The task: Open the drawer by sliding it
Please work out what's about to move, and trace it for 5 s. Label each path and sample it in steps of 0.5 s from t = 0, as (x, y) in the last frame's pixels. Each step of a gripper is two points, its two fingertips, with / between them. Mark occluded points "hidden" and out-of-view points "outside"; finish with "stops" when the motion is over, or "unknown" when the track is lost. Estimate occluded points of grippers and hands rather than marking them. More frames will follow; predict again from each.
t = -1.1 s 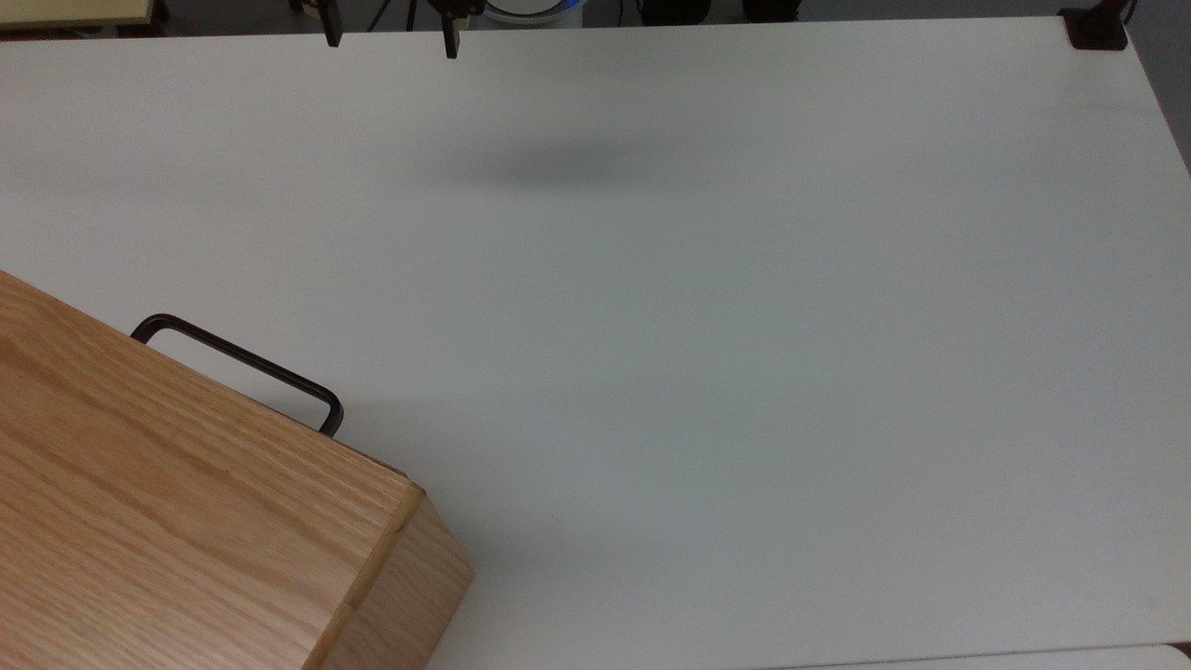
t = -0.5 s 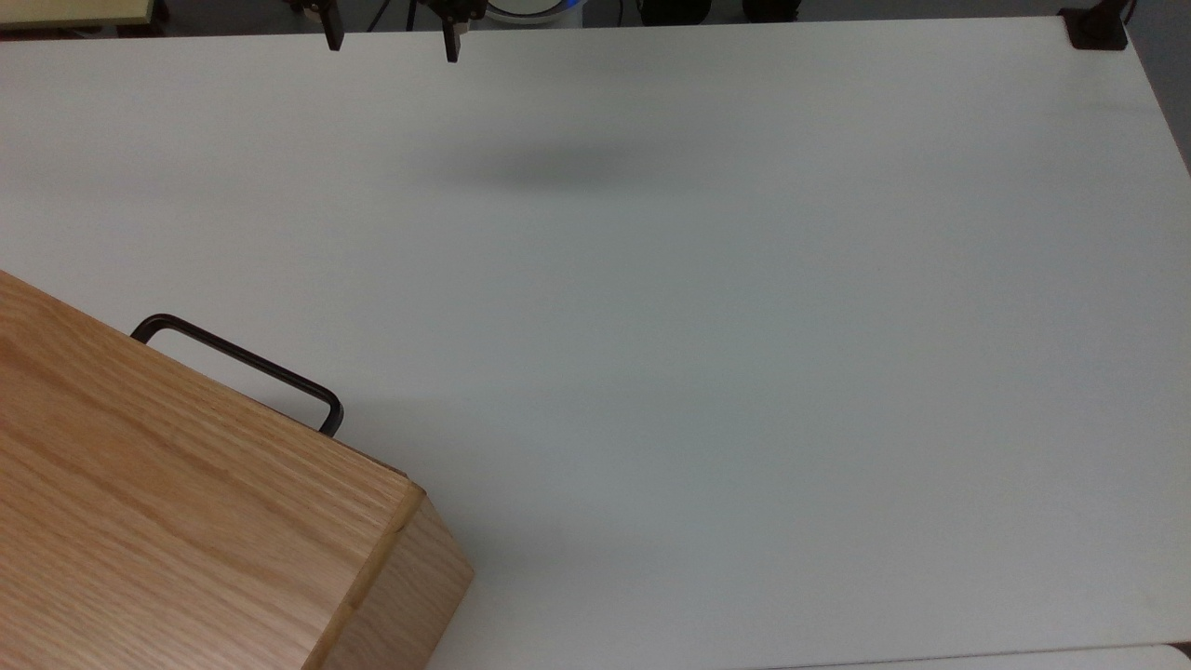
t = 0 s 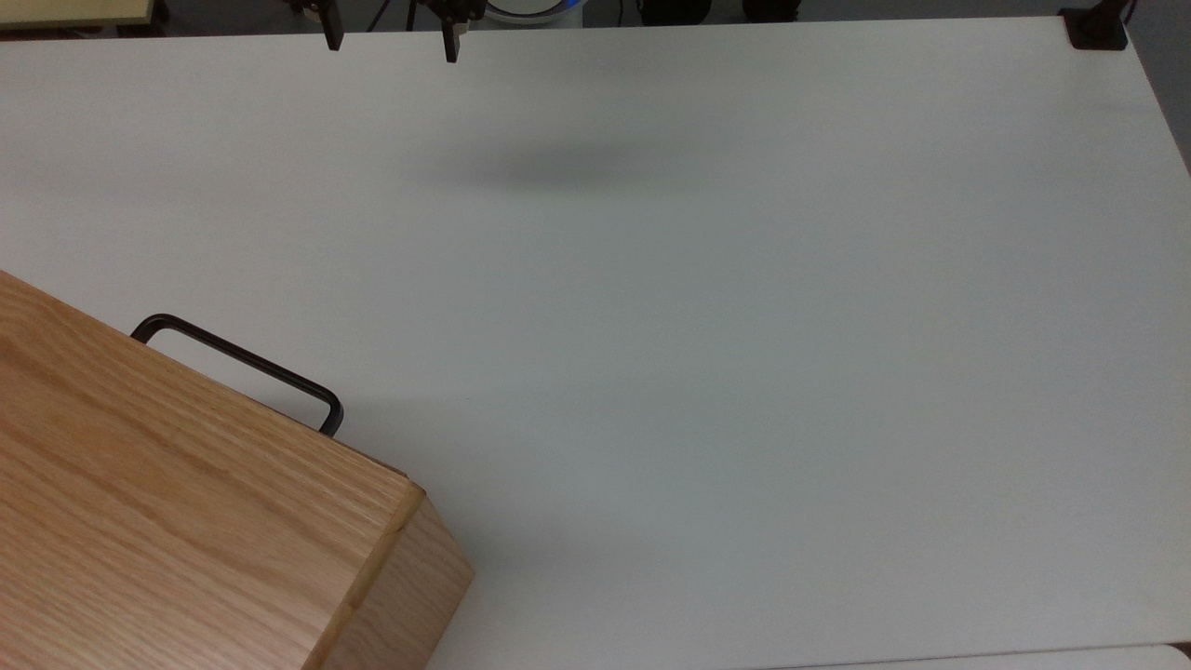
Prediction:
wooden drawer with black handle: (164, 502) (164, 502) (164, 502) (164, 502) (164, 502) (164, 502) (164, 502) (164, 502) (197, 461) (256, 397) (327, 345)
wooden cabinet: (179, 523) (179, 523) (179, 523) (179, 523) (179, 523) (179, 523) (179, 523) (179, 523) (179, 523) (184, 523) (203, 524)
gripper: (344, 41)/(451, 53) (342, 63)/(434, 99) (337, 87)/(360, 153) (314, 217)/(311, 251) (273, 308)/(264, 332) (250, 329)/(239, 353) (246, 335)/(234, 359) (233, 349)/(223, 369) (257, 318)/(250, 336) (310, 256)/(306, 275) (382, 205)/(383, 224)

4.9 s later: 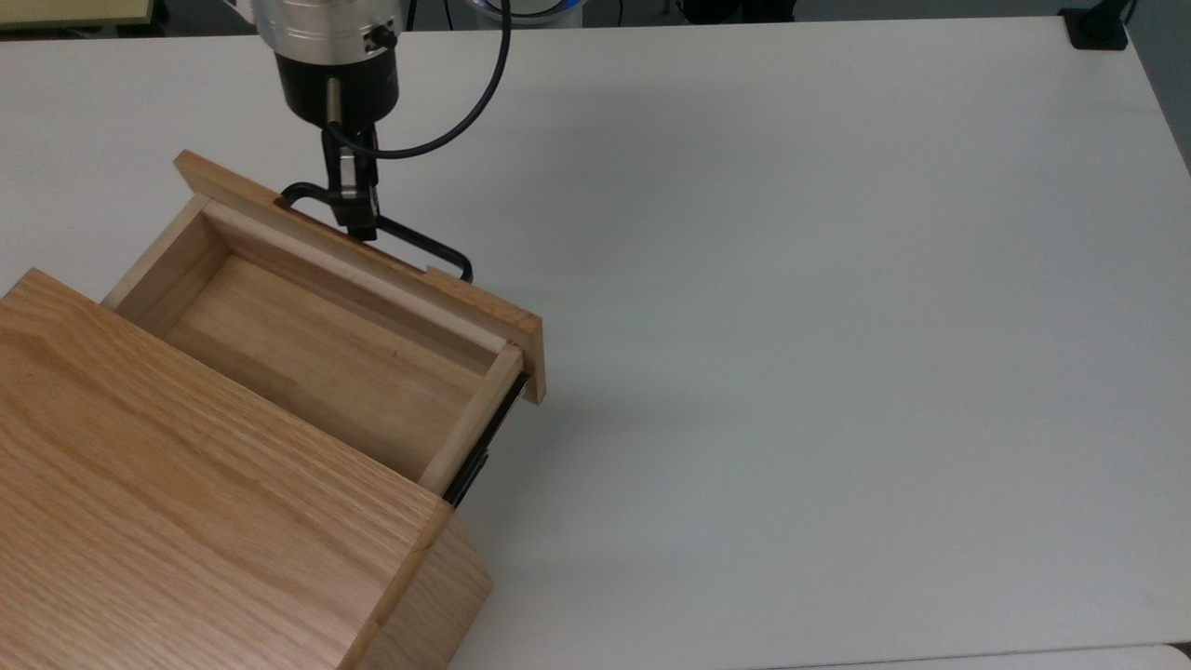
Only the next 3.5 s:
wooden drawer with black handle: (311, 354) (372, 323) (415, 314) stops
wooden cabinet: (195, 523) (227, 528) (294, 549) stops
gripper: (367, 214)/(367, 234) (418, 185)/(420, 205) (429, 167)/(439, 188) (430, 164)/(444, 188) (418, 107)/(473, 175) (400, 76)/(485, 125) (366, 57)/(470, 86) (336, 54)/(445, 69)

